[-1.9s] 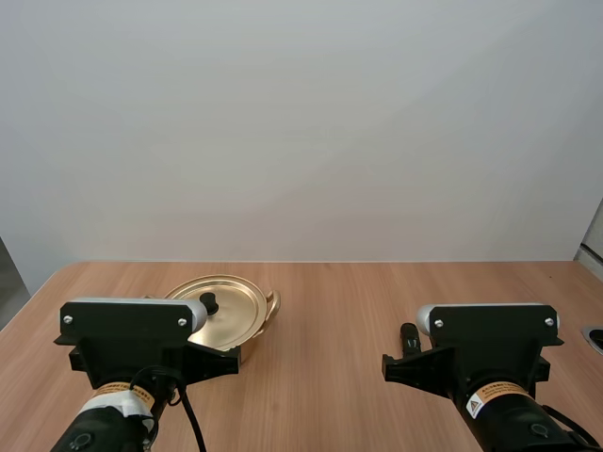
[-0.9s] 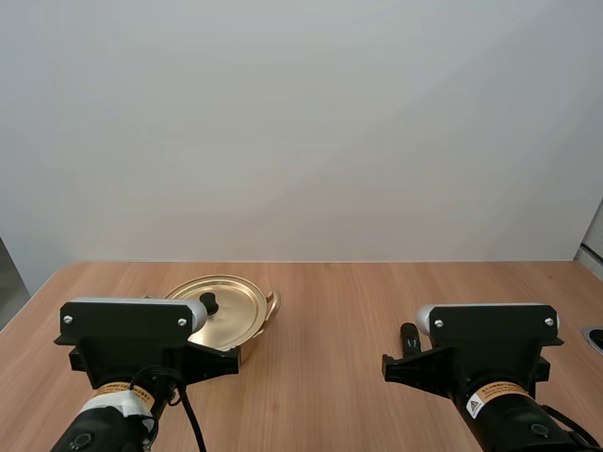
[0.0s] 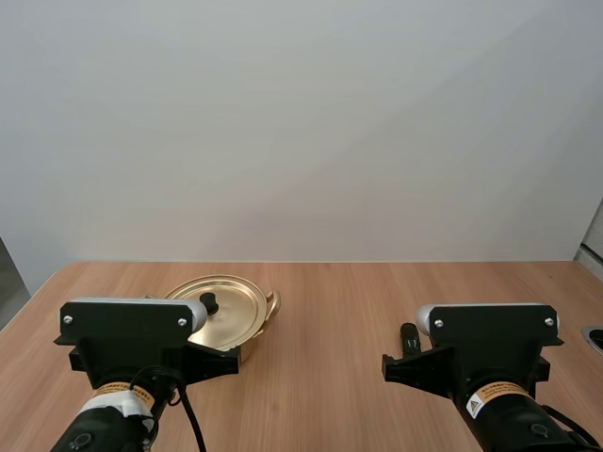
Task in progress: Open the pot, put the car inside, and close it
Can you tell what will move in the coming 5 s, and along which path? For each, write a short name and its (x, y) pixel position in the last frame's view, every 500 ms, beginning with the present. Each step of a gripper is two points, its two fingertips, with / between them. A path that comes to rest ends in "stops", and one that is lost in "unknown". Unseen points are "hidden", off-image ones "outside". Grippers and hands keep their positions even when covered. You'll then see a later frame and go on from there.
robot's left gripper: (186, 318)/(186, 318) (187, 318)/(187, 318) (182, 277)/(182, 277) (156, 193)/(156, 193) (169, 179)/(169, 179) (221, 199)/(221, 199) (217, 286)/(217, 286) (188, 295)/(211, 307) (197, 284)/(229, 301) (195, 293)/(232, 311) (196, 290)/(233, 308)
robot's right gripper: (439, 335)/(439, 335) (439, 335)/(439, 335) (439, 311)/(439, 311) (446, 258)/(446, 258) (448, 260)/(448, 260) (440, 274)/(440, 274) (441, 279)/(441, 279) stops

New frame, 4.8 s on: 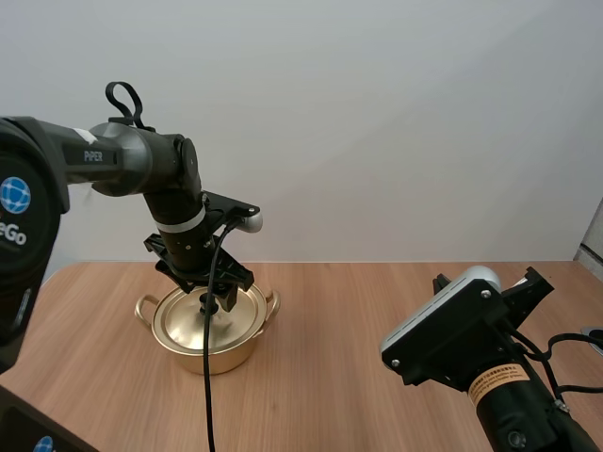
gold lid with black knob: (209, 315) (209, 315) (209, 315) (209, 301) (213, 257) hidden hidden hidden hidden hidden hidden
robot's left gripper: (196, 290)/(233, 308) (197, 295)/(234, 313) (200, 299)/(231, 314) (205, 300)/(218, 308) (209, 200)/(225, 207) outside outside outside outside outside outside
robot's right gripper: (444, 282)/(444, 282) (444, 282)/(444, 282) (445, 282)/(445, 282) (445, 282)/(445, 282) (448, 285)/(448, 285) (472, 304)/(472, 304) (487, 255)/(487, 255) (485, 226)/(485, 226) (422, 256)/(422, 256) (424, 306)/(425, 305) (407, 314)/(435, 303)

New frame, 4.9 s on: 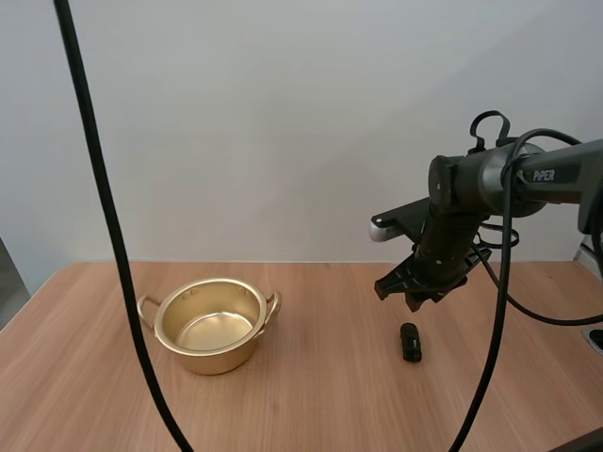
black toy car: (411, 343) (411, 343) (411, 343) (414, 346) (401, 317) (362, 238) (311, 180) (235, 238) (212, 300) (215, 317) (222, 323)
robot's right gripper: (411, 308)/(435, 299) (399, 330)/(436, 318) (394, 348)/(430, 336) (392, 349)/(424, 338) (401, 348)/(419, 341) (386, 221)/(406, 213) (286, 169)/(305, 161) (209, 230)/(225, 218) (175, 306)/(188, 289) (201, 337)/(211, 320) (204, 337)/(213, 320)

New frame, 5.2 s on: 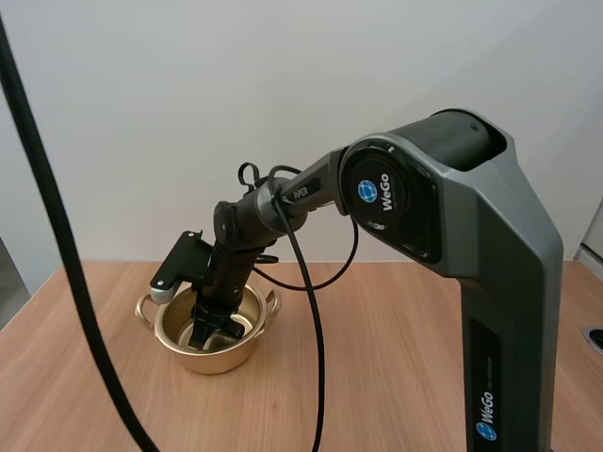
gold lid with black knob: hidden hidden hidden hidden hidden hidden (119, 0) (144, 53) (176, 143) (201, 234) (216, 274)
robot's left gripper: outside outside outside outside outside outside outside (141, 48)/(168, 56) (169, 162)/(190, 169) (195, 231)/(212, 237) (208, 262)/(224, 266)
robot's right gripper: (204, 337)/(213, 320) (206, 341)/(215, 324) (200, 347)/(218, 315) (188, 305)/(208, 272) (203, 222)/(227, 190) (368, 85)/(368, 85) (456, 104)/(456, 104) (472, 116)/(472, 116) (470, 131)/(470, 131) (471, 136)/(471, 136) (471, 136)/(471, 136)

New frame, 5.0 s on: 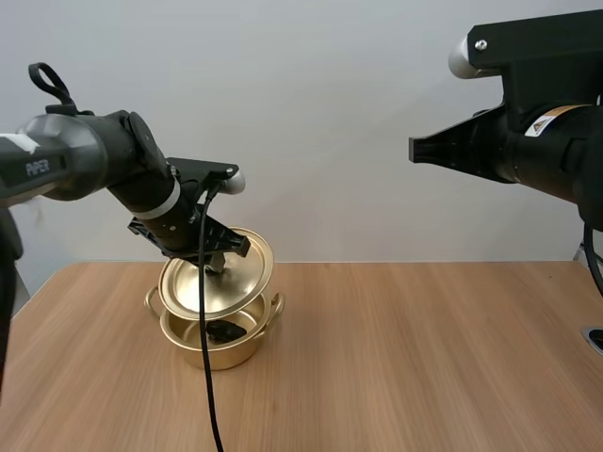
gold lid with black knob: (216, 274) (218, 293) (213, 309) stops
robot's left gripper: (208, 262)/(224, 266) (210, 282)/(225, 285) (206, 295)/(221, 299) (206, 303)/(221, 307) (195, 299)/(234, 309) (189, 248)/(229, 261) (183, 156)/(233, 172) (170, 189)/(226, 206) (129, 235)/(195, 250) (127, 285)/(180, 294) (134, 318)/(177, 317)
robot's right gripper: (471, 136)/(471, 136) (471, 138)/(471, 138) (470, 140)/(470, 140) (470, 140)/(470, 140) (470, 140)/(470, 140) (470, 140)/(470, 140) (473, 140)/(473, 140) (469, 140)/(469, 140) (448, 219)/(448, 219) (437, 249)/(437, 249) (439, 290)/(439, 290)

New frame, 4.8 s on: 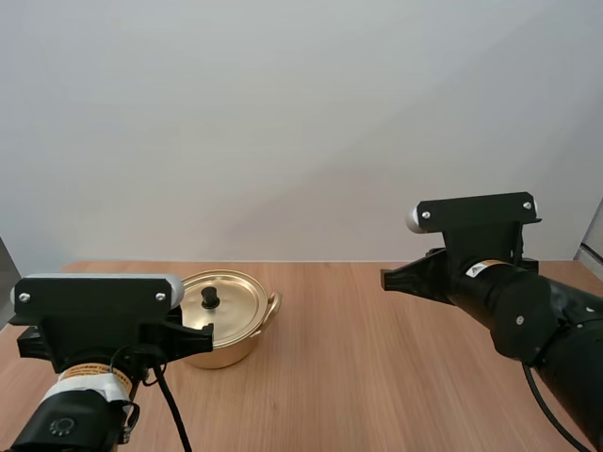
robot's left gripper: (122, 300)/(174, 300) (162, 319)/(170, 319) (168, 319)/(168, 319) (166, 316)/(166, 316) (166, 316)/(167, 316) (166, 316)/(167, 316) (166, 316)/(167, 316) (166, 316)/(167, 316) (167, 316)/(167, 316) (172, 319)/(172, 319) (172, 319)/(172, 319)
robot's right gripper: (434, 264)/(434, 264) (438, 318)/(438, 318) (441, 326)/(441, 326) (451, 306)/(451, 306) (453, 307)/(453, 307) (442, 290)/(442, 290) (439, 289)/(439, 289) (435, 307)/(435, 307) (431, 335)/(431, 335) stops

